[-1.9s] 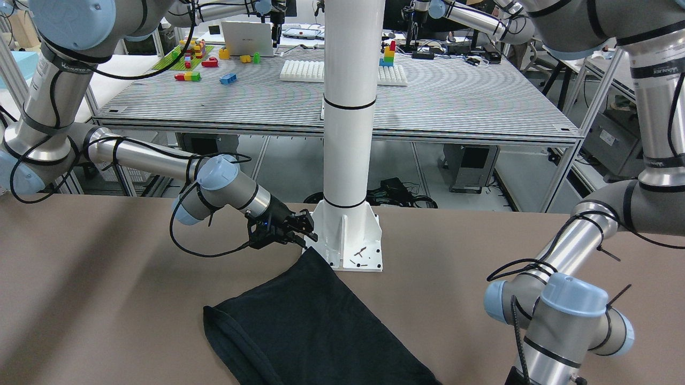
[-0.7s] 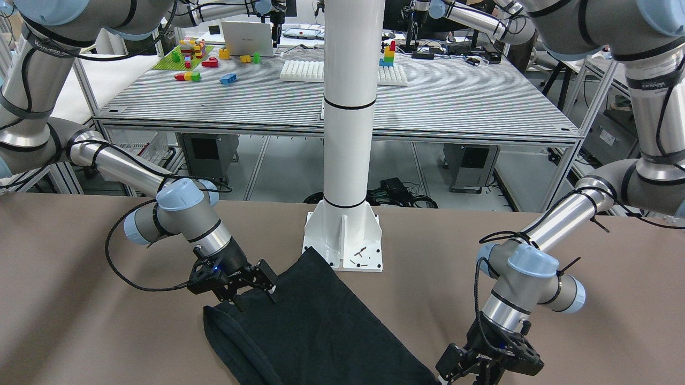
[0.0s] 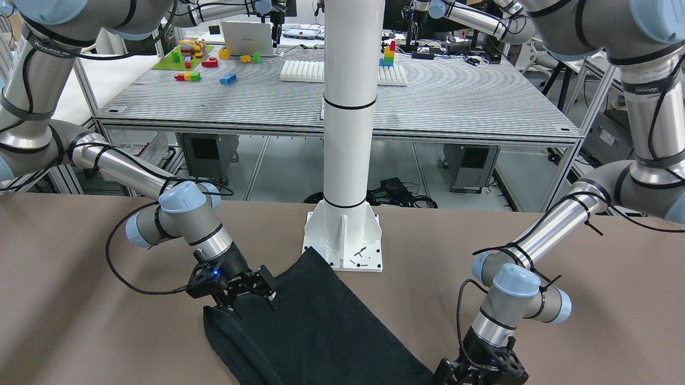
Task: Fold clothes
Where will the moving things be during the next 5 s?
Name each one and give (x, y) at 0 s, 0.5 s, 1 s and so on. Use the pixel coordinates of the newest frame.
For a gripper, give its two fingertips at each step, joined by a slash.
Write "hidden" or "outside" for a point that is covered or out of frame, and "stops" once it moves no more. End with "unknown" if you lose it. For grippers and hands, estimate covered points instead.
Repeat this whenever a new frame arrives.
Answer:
black garment: (310, 333) (310, 333) (315, 335) (320, 339) (331, 347) (336, 351) stops
left gripper: (240, 318)/(274, 310) (240, 318)/(274, 310) (239, 317)/(273, 311) (238, 317)/(273, 312) (236, 322)/(271, 315) (234, 330)/(269, 323) (229, 347)/(267, 341) (221, 373)/(267, 367) outside outside outside
right gripper: (436, 384)/(469, 384) (442, 384)/(453, 384) outside outside outside outside outside outside outside outside outside

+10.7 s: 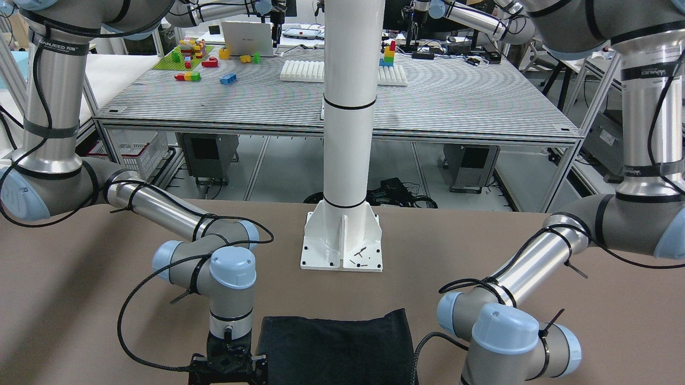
left gripper: (212, 384)/(260, 384) (254, 353)/(293, 349) (265, 341)/(301, 337) (268, 334)/(302, 331) (272, 328)/(304, 324) (283, 334)/(304, 331) (295, 340)/(304, 339) (301, 344)/(305, 343) stops

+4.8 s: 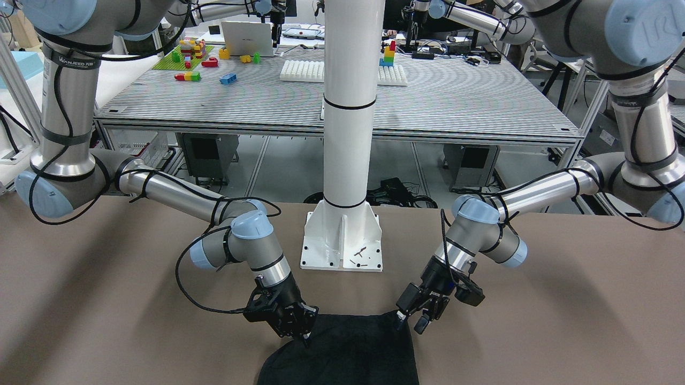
black garment: (344, 351) (344, 351) (344, 351) (344, 351) (343, 350) (340, 343) (333, 332) (327, 329) (324, 335) (325, 357) (325, 373)
left gripper: (305, 345)/(309, 344) (305, 345)/(309, 344) (305, 345)/(309, 344) (305, 345)/(309, 344) (305, 342)/(310, 340) (307, 321)/(311, 320) (304, 294)/(309, 293) (297, 288)/(301, 287) (288, 305)/(293, 304) (272, 352)/(278, 351) (255, 384)/(269, 384)
right gripper: (396, 326)/(417, 333) (398, 321)/(419, 328) (399, 315)/(420, 322) (396, 312)/(409, 317) (393, 309)/(400, 312) (391, 301)/(397, 303) (384, 277)/(388, 279) (379, 274)/(383, 276) (380, 299)/(385, 301) (392, 350)/(397, 351) (401, 384)/(414, 384)

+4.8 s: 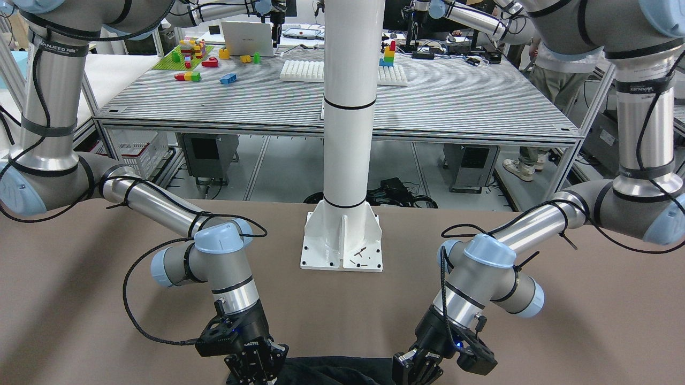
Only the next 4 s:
left gripper: (261, 384)/(269, 384) (248, 384)/(270, 384) (235, 384)/(271, 384) outside outside outside outside outside outside
right gripper: (400, 384)/(407, 384) (402, 384)/(422, 384) (404, 384)/(437, 384) outside outside outside outside outside outside

